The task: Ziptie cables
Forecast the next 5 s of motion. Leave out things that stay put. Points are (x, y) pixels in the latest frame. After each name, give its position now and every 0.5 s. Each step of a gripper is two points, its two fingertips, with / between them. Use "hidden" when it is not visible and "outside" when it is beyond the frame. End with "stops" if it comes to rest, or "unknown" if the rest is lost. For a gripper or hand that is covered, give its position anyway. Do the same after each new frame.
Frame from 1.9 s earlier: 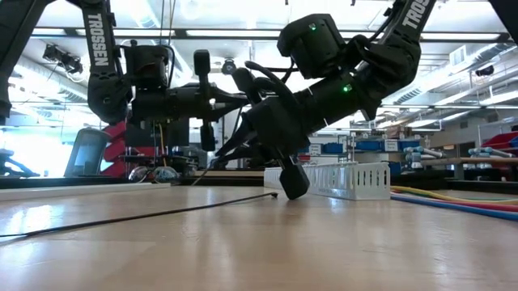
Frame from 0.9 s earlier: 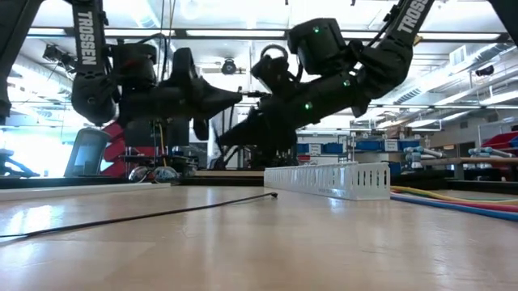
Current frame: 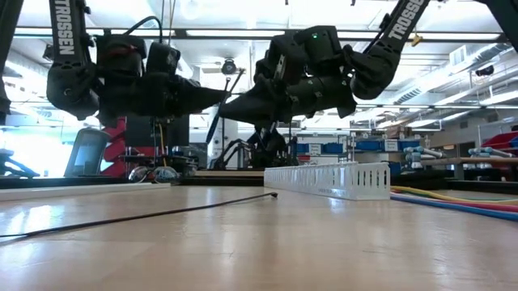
black zip tie: (216, 121) (219, 130) (224, 132) (212, 166) (215, 156) (215, 151) (212, 151) (211, 151) (215, 148) (224, 148) (219, 129)
robot's left gripper: (231, 96)/(231, 96) (241, 114)/(241, 114) (245, 108)/(245, 108) (249, 112)/(249, 112) (243, 122)/(243, 122) (240, 114)/(240, 114) (240, 113)/(240, 113) (240, 105)/(240, 105) (245, 98)/(245, 98) (247, 95)/(247, 95) (244, 92)/(244, 92)
robot's right gripper: (221, 110)/(221, 110) (224, 118)/(224, 118) (226, 130)/(226, 130) (233, 139)/(233, 139) (274, 149)/(274, 149) (234, 147)/(234, 147) (210, 153)/(206, 144) (211, 165)/(206, 155) (209, 168)/(205, 160) (211, 167)/(211, 167) (206, 123)/(206, 123)

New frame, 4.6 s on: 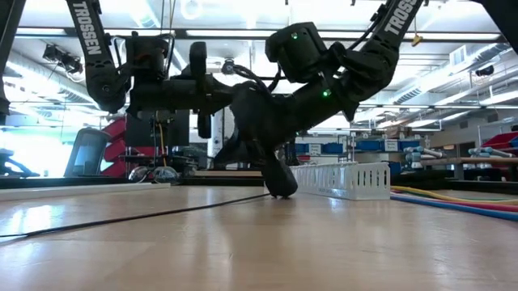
black zip tie: (227, 148) (219, 127) (218, 118) (218, 117) (220, 119) (221, 121) stops
robot's left gripper: (247, 94)/(247, 94) (241, 95)/(241, 94) (226, 92)/(226, 92) (226, 97)/(226, 97) (221, 106)/(221, 106) (221, 106)/(221, 106) (221, 106)/(221, 106) (226, 103)/(226, 103) (228, 109)/(228, 109) stops
robot's right gripper: (212, 165)/(212, 165) (207, 117)/(207, 117) (210, 111)/(210, 111) (211, 110)/(211, 110) (219, 113)/(219, 113) (225, 113)/(225, 113) (227, 118)/(227, 118) stops

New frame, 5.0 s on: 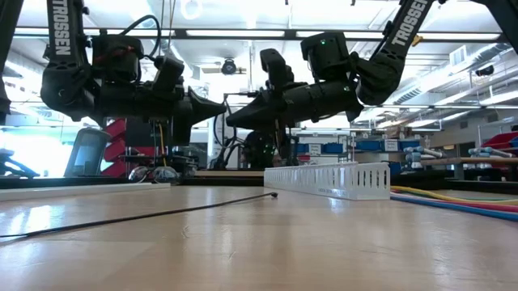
black zip tie: (224, 124) (223, 124) (223, 122) (224, 122) (224, 122) (225, 127) (227, 130) (228, 133) (230, 141) (227, 150) (216, 151)
robot's left gripper: (226, 109)/(226, 109) (225, 112)/(225, 112) (224, 109)/(224, 109) (224, 105)/(224, 105) (226, 107)/(226, 107) (227, 116)/(227, 116) (228, 116)/(228, 116) (230, 125)/(230, 125) (237, 131)/(237, 131) (234, 140)/(234, 140) (234, 137)/(234, 137)
robot's right gripper: (227, 120)/(227, 120) (226, 117)/(226, 117) (227, 119)/(227, 119) (227, 117)/(227, 117) (227, 118)/(227, 118) (228, 115)/(228, 115) (231, 113)/(231, 113) (234, 122)/(234, 122) (238, 144)/(238, 144) (237, 129)/(237, 129) (242, 128)/(242, 139)

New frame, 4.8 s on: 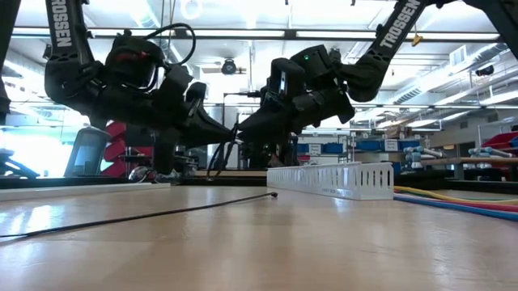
black zip tie: (222, 154) (206, 147) (197, 127) (216, 114) (222, 115) (221, 116) (220, 114) (221, 114) (224, 115) (226, 117) (227, 127)
white slotted cable duct: (335, 180) (346, 180) (356, 180) stops
robot's left gripper: (234, 138)/(234, 138) (222, 136)/(221, 136) (205, 113)/(205, 113) (230, 89)/(230, 89) (235, 97)/(235, 97) (235, 103)/(235, 103) (231, 98)/(231, 98) (234, 98)/(234, 98) (243, 99)/(243, 99) (240, 104)/(240, 104) (242, 113)/(241, 113)
robot's right gripper: (238, 127)/(238, 133) (264, 149)/(265, 160) (301, 113)/(301, 120) (265, 104)/(267, 109) (234, 94)/(235, 101) (235, 82)/(235, 91) (237, 78)/(236, 89) (236, 71)/(235, 81) (236, 79)/(236, 80) (240, 90)/(240, 90) (245, 89)/(245, 90)

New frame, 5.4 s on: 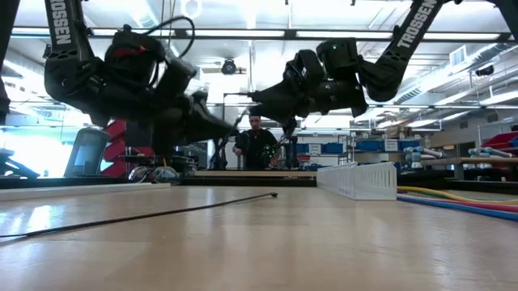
black zip tie: (225, 141) (216, 159) (207, 177) (202, 188) stops
black zip tie: (139, 217) (139, 217) (139, 217) (139, 217) (139, 217) (139, 217) (142, 215) (146, 213) (146, 213) (146, 213) (185, 200)
robot's left gripper: (237, 135)/(237, 135) (223, 158)/(223, 158) (202, 185)/(205, 184) (226, 160)/(235, 153) (246, 125)/(249, 121) (248, 133)/(253, 126) (269, 186)/(283, 176) (275, 184)/(291, 176) (271, 190)/(284, 184) (276, 193)/(288, 190) (285, 205)/(290, 204)
robot's right gripper: (252, 97)/(250, 107) (273, 94)/(269, 107) (286, 82)/(280, 96) (290, 77)/(282, 93) (311, 132)/(306, 147) (370, 89)/(363, 103) (446, 90)/(437, 101) (467, 79)/(455, 91) (462, 78)/(451, 90) stops

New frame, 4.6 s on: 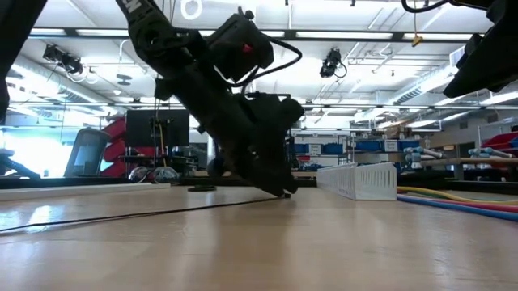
black zip tie: (202, 188) (202, 188) (202, 188) (202, 188) (202, 188) (202, 188) (202, 188) (202, 188) (202, 188) (208, 188) (221, 188)
black zip tie: (146, 213) (194, 196) (185, 198) (185, 198) (185, 198) (185, 198) (229, 195) (229, 195) (229, 195) (238, 195) (257, 196)
robot's left gripper: (282, 198)/(295, 194) (285, 206)/(286, 206) (323, 120)/(323, 120) (302, 143)/(303, 142) (290, 174)/(293, 177) (293, 194)/(297, 198) (301, 191)/(301, 192) (307, 178)/(307, 178) (302, 189)/(303, 194) (308, 198)/(309, 200) (329, 178)/(329, 178)
robot's right gripper: (462, 77)/(450, 89) (461, 75)/(449, 88) (426, 68)/(418, 76) (409, 123)/(402, 125) (408, 125)/(401, 127) (408, 126)/(401, 128) (407, 125)/(401, 127) (399, 121)/(395, 122) stops

